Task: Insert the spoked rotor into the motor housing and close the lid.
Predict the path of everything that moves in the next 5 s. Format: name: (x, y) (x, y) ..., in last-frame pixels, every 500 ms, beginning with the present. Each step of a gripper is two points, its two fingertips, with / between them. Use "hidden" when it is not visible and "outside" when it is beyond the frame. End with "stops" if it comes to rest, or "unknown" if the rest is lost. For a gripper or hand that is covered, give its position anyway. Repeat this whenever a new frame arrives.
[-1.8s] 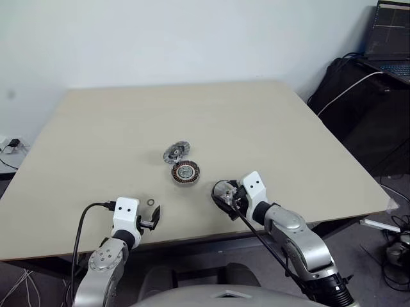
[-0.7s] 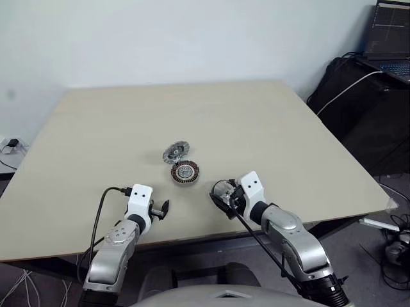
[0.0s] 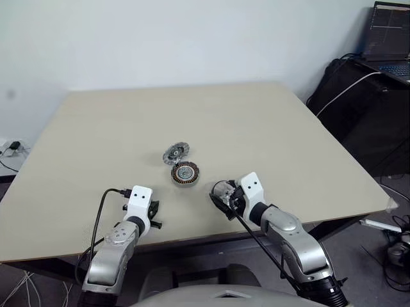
left gripper: (148, 201)/(154, 201) (166, 178)/(171, 180) (178, 168)/(183, 169) (183, 167)/(188, 169) (179, 166)/(197, 171) (167, 172)/(190, 177) (148, 192)/(174, 193) (140, 200)/(166, 198) (138, 199)/(164, 197) stops
right gripper: (209, 194)/(229, 180) (208, 192)/(228, 179) (207, 190)/(228, 178) (206, 190)/(227, 178) (206, 189)/(227, 178) (202, 189)/(222, 177) (195, 177)/(204, 171) (188, 171)/(192, 167) (184, 169)/(188, 165) (182, 169)/(186, 165) (180, 169)/(183, 166)

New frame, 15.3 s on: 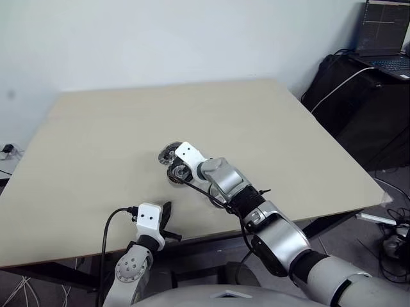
right gripper: (175, 167)/(179, 163) (174, 167)/(178, 163) (171, 165)/(175, 161) (172, 167)/(176, 163) (172, 166)/(176, 162) (171, 161)/(175, 157) (185, 164)/(193, 158) (212, 187)/(228, 177) (218, 205)/(235, 193) (225, 198)/(236, 189) (225, 200)/(235, 191)

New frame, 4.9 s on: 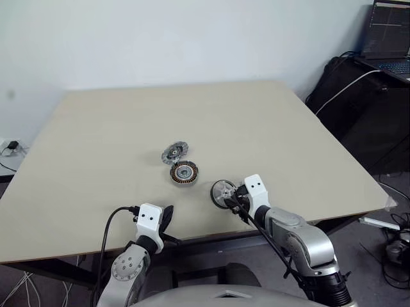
spoked rotor: (224, 194) (224, 194) (222, 194) (223, 186) (201, 173) (183, 169) (183, 170) stops
right gripper: (225, 200)/(235, 191) (224, 201)/(233, 192) (225, 203)/(232, 195) (225, 195)/(232, 187) (204, 180)/(210, 172) (188, 178)/(194, 169) (188, 178)/(194, 169) (187, 177)/(193, 169) (185, 177)/(191, 168) (178, 170)/(183, 151) (186, 171)/(191, 164)

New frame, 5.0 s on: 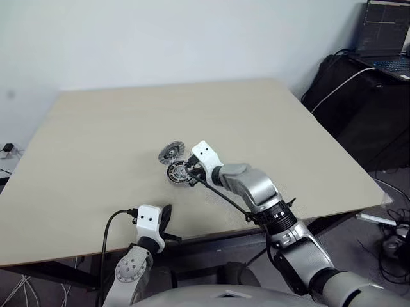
spoked rotor: (181, 172) (181, 172) (181, 172) (181, 172) (181, 172) (183, 173) (188, 176) (204, 187) (206, 193) stops
motor housing with copper coils: (184, 173) (184, 173) (184, 173) (184, 173) (184, 173) (184, 174) (188, 178) (204, 189) (206, 194) stops
round grey motor lid: (174, 152) (174, 152) (174, 152) (174, 152) (174, 152) (178, 151) (185, 154) (205, 164) (208, 168) stops
right gripper: (186, 171)/(191, 164) (177, 169)/(181, 164) (177, 174)/(181, 167) (179, 184)/(183, 168) (179, 187)/(183, 164) (181, 186)/(184, 163) (185, 188)/(189, 166) (198, 198)/(207, 178) (199, 200)/(210, 181) (210, 205)/(214, 183) (217, 207)/(217, 184)

